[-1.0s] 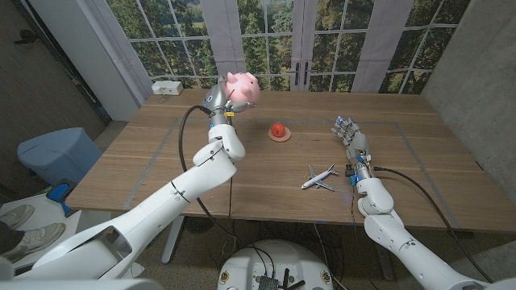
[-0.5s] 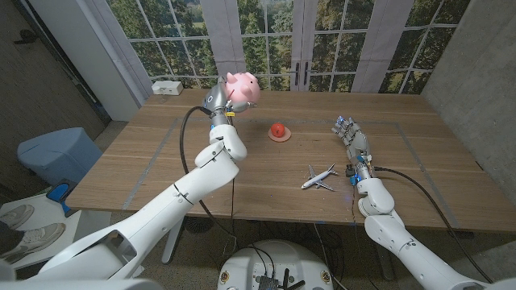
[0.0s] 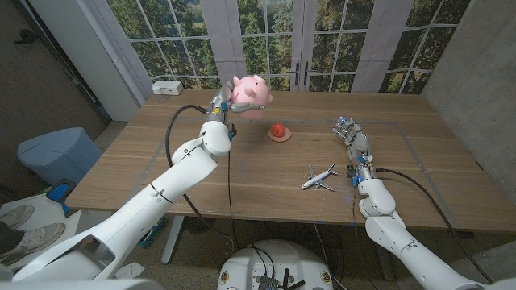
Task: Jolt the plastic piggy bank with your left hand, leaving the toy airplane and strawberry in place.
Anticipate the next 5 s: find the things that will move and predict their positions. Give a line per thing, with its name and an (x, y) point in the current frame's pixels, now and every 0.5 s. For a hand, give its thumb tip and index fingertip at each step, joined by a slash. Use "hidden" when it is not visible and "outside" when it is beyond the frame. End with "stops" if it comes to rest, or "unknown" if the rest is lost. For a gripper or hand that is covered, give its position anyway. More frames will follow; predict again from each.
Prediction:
pink plastic piggy bank: (251, 96) (261, 91) (262, 85) (262, 86) (264, 94) (256, 99) (248, 101) (245, 108) (244, 118) (242, 128) (241, 133)
left robot hand: (264, 107)/(239, 83) (268, 100)/(249, 80) (267, 93)/(250, 76) (267, 95)/(250, 77) (272, 106)/(253, 81) (267, 113)/(246, 83) (259, 115)/(238, 85) (256, 121)/(237, 92) (254, 129)/(238, 103) (253, 137)/(239, 112) (251, 144)/(239, 119)

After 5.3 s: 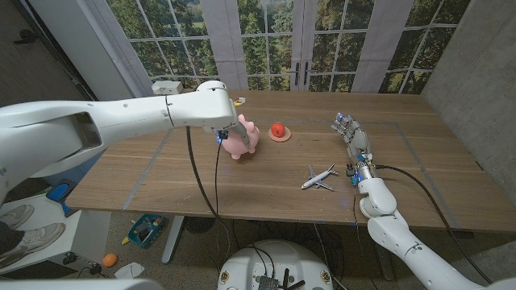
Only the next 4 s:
left robot hand: (250, 148)/(239, 123) (251, 145)/(239, 122) (252, 141)/(239, 120) (255, 131)/(238, 114) (258, 117)/(239, 103) (259, 103)/(242, 90) (255, 99)/(244, 84) (251, 94)/(246, 78) (248, 92)/(247, 75)
right robot hand: (331, 126)/(336, 118) (332, 126)/(337, 117) (333, 126)/(337, 117) (332, 125)/(337, 116) (332, 125)/(337, 116) (330, 126)/(335, 116) (327, 124)/(332, 114) (324, 123)/(329, 112) (322, 122)/(327, 111)

